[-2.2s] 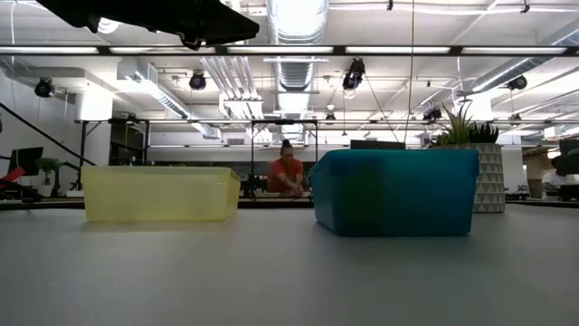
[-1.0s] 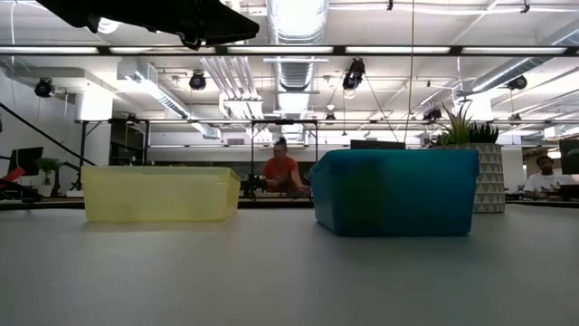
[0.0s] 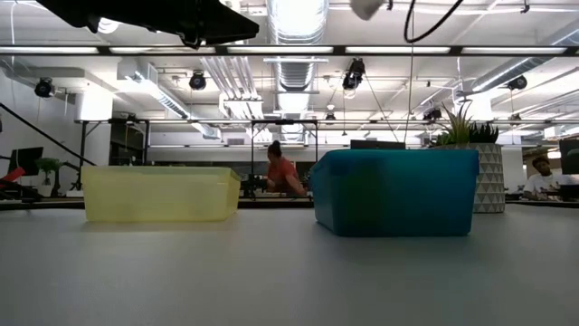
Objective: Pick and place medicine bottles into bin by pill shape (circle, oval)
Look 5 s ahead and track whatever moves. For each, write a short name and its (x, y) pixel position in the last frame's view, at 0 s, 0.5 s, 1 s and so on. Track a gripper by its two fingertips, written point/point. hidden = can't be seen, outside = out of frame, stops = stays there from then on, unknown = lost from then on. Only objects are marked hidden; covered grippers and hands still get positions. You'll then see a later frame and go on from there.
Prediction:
white medicine bottle: (369, 2) (355, 13) (341, 23) (332, 35) (329, 40) (321, 32) (313, 24) hidden hidden hidden hidden
robot's left gripper: (253, 33)/(255, 29) (253, 33)/(255, 29) (260, 16)/(255, 9) (294, 23)/(292, 15) (316, 42)/(317, 36) (316, 49)/(317, 39) (317, 43)/(318, 36) (318, 40)/(318, 36) outside outside outside
robot's right gripper: outside outside (339, 3)/(355, 20) (332, 20)/(348, 36) (330, 26)/(347, 42) (312, 8)/(327, 25) (313, 10)/(328, 27) (313, 8)/(329, 28) outside/(343, 3) outside outside

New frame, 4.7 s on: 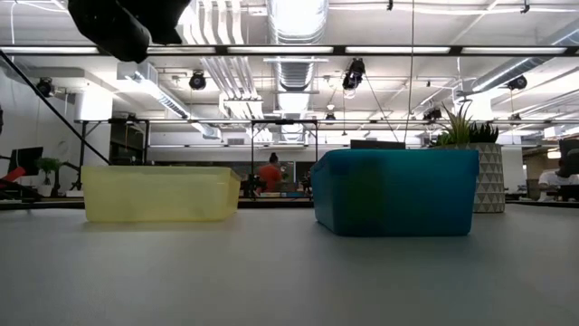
robot's left gripper: outside outside outside outside outside outside outside outside outside (314, 6)/outside (328, 15)/outside
robot's right gripper: outside outside outside outside outside outside outside outside outside (332, 31)/(334, 38) (332, 31)/(333, 38)

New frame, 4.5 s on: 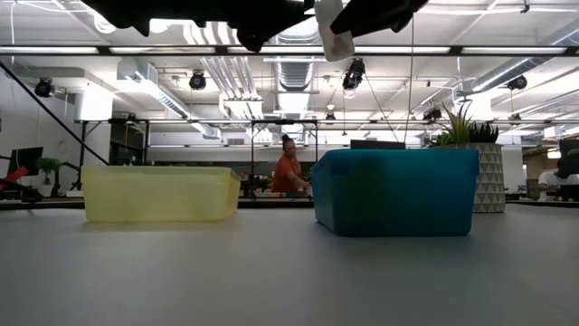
white medicine bottle: (334, 27) (334, 27) (334, 28) (334, 28) (289, 66) (243, 104) (222, 143) (205, 174) hidden hidden hidden
robot's left gripper: (314, 6)/outside (328, 15)/outside (330, 11)/(331, 1) (330, 12)/(331, 2) (304, 46)/(306, 40) (244, 97)/(251, 95) (197, 142)/(207, 141) (202, 166)/(212, 165) (204, 175)/(214, 175) stops
robot's right gripper: (332, 31)/(334, 38) (332, 31)/(333, 38) (331, 31)/(333, 38) (331, 28)/(334, 40) (350, 1)/(352, 21) (364, 22)/(365, 38) (361, 29)/(363, 43) stops

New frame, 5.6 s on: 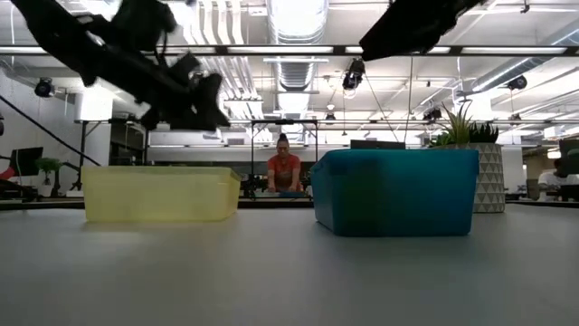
robot's left gripper: (215, 129)/(227, 126) (205, 19)/(205, 11) (170, 23)/(168, 21) (149, 42)/(149, 42) (135, 49)/(135, 49) (136, 65)/(136, 65) (138, 68)/(138, 68) (139, 71)/(139, 71) stops
robot's right gripper: (360, 46)/(362, 58) (363, 73)/(360, 75) (380, 27)/(367, 34) (423, 16)/(408, 26) (459, 18)/(444, 26) (467, 46)/(452, 51) (459, 52)/(447, 68) stops

